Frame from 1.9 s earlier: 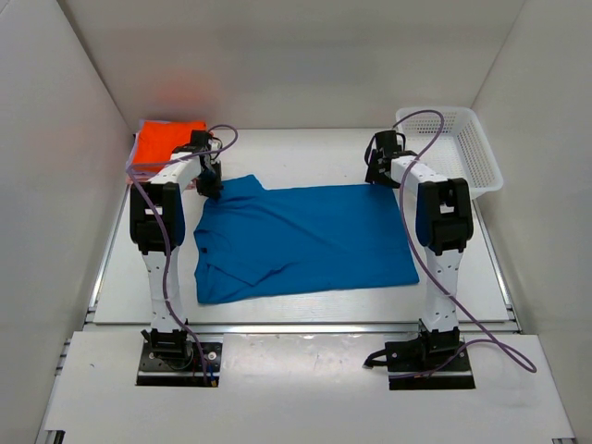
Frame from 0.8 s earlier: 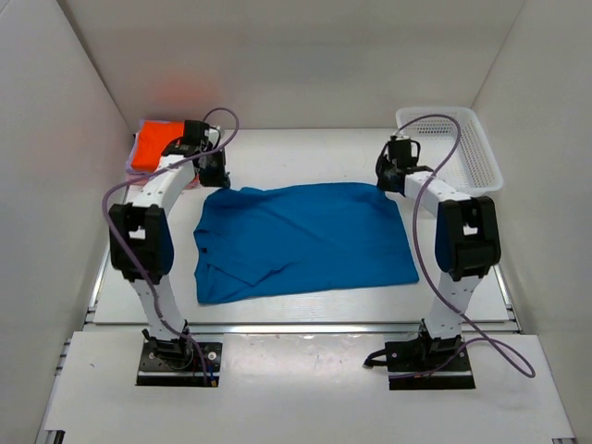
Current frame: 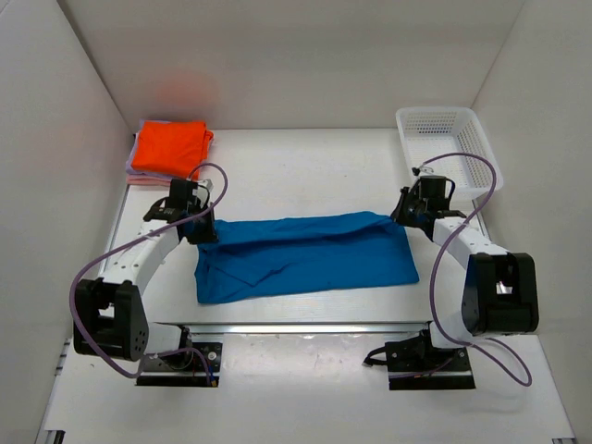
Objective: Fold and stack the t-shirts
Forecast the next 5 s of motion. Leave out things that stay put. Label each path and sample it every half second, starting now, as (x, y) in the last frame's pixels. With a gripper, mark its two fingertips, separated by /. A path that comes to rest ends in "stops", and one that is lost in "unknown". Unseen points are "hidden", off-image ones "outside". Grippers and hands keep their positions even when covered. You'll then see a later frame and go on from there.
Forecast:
blue t-shirt: (304, 256) (304, 257) (308, 254) (306, 257) (305, 258) (305, 258) (308, 256) (311, 243) (307, 229) (297, 226) (296, 228)
robot's left gripper: (217, 239)/(217, 239) (215, 244)/(215, 244) (215, 245)/(215, 245) (216, 248)/(216, 248) (213, 257)/(215, 256) (219, 252)/(225, 251) (246, 263)/(249, 263) (255, 235)/(257, 235) (274, 179)/(274, 179) (289, 174)/(290, 174) (284, 163)/(286, 163)
robot's right gripper: (393, 215)/(395, 216) (397, 220)/(400, 221) (394, 197)/(396, 197) (395, 223)/(398, 223) (391, 237)/(399, 237) (391, 235)/(405, 236) (384, 229)/(386, 229) (395, 231)/(397, 231) (356, 262)/(358, 263) (309, 278)/(311, 278) (324, 288)/(326, 289)

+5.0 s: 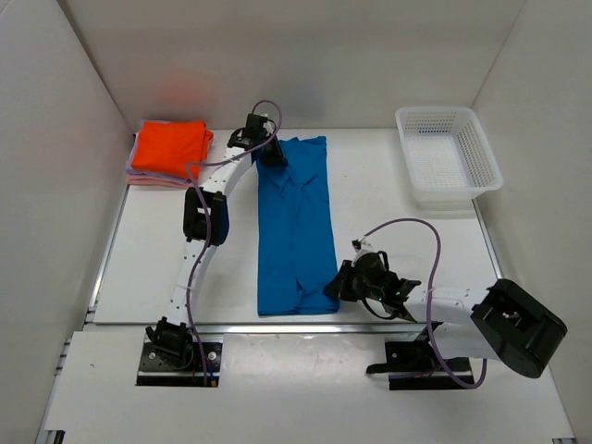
blue t-shirt: (296, 228) (296, 228) (296, 228) (296, 228) (296, 228) (297, 232) (300, 238) (298, 218) (298, 205) stops
robot's left gripper: (284, 163)/(286, 162) (287, 154)/(294, 152) (248, 270)/(262, 269) (251, 302)/(263, 300) (264, 305)/(264, 305) (263, 307)/(263, 307) (261, 312)/(261, 312) (260, 240)/(260, 240) (266, 212)/(266, 212) (262, 199)/(267, 196) (253, 238)/(261, 233)
robot's right gripper: (324, 288)/(326, 289) (316, 264)/(325, 263) (337, 290)/(347, 292) (339, 310)/(348, 314) (330, 309)/(335, 311) (333, 320)/(335, 320) (337, 331)/(339, 331) (333, 254)/(335, 255) (332, 217)/(334, 218) (330, 204)/(336, 206) (343, 228)/(354, 233)

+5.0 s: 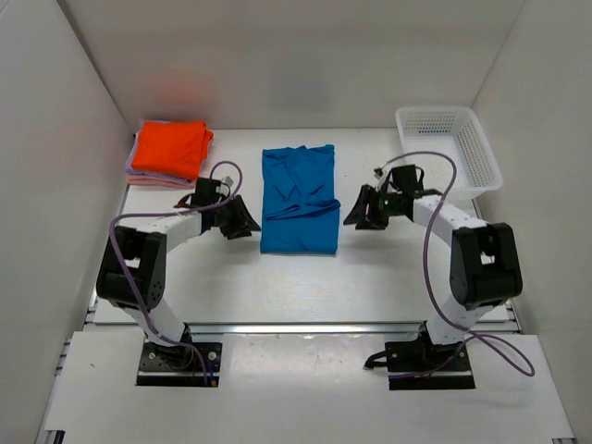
blue t-shirt: (299, 201) (299, 201) (299, 201) (296, 229) (294, 246) (293, 225) (292, 209) (291, 203) (291, 203) (291, 208) (290, 218)
robot's left gripper: (252, 233)/(260, 229) (259, 250)/(268, 244) (268, 245)/(268, 245) (263, 243)/(263, 243) (255, 298)/(255, 298) (256, 206)/(256, 206) (248, 200)/(256, 194) (248, 212)/(258, 204) (254, 213)/(263, 206) stops
robot's right gripper: (344, 222)/(355, 227) (329, 246)/(339, 253) (328, 247)/(330, 248) (329, 241)/(331, 242) (335, 294)/(337, 294) (328, 200)/(329, 201) (330, 176)/(340, 180) (337, 190)/(346, 193) (333, 193)/(339, 196) (332, 207)/(333, 208) (322, 223)/(324, 224)

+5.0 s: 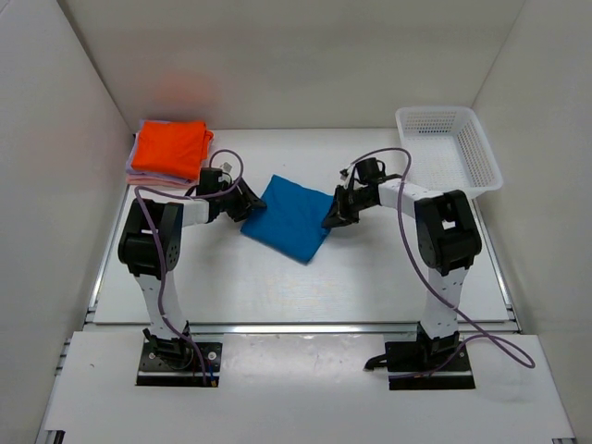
blue t-shirt: (290, 218) (300, 222) (276, 203) (233, 151) (195, 143) (186, 134) (173, 134) (177, 144) stops
robot's left gripper: (256, 214)/(266, 206) (275, 216)/(276, 216) (256, 193)/(256, 193) (217, 132)/(217, 132) (169, 133)/(169, 133) (165, 120)/(165, 120) (145, 119)/(145, 119) (124, 129)/(141, 116) (196, 163)/(222, 153) (197, 218)/(224, 212) (200, 226)/(226, 220)
robot's right gripper: (322, 226)/(324, 227) (340, 219)/(345, 221) (361, 203)/(366, 205) (351, 206)/(355, 208) (343, 216)/(348, 218) (340, 218)/(344, 220) (336, 221)/(340, 223) (331, 228)/(341, 231) (337, 243)/(363, 249) (342, 250)/(367, 255) (347, 250)/(370, 256)

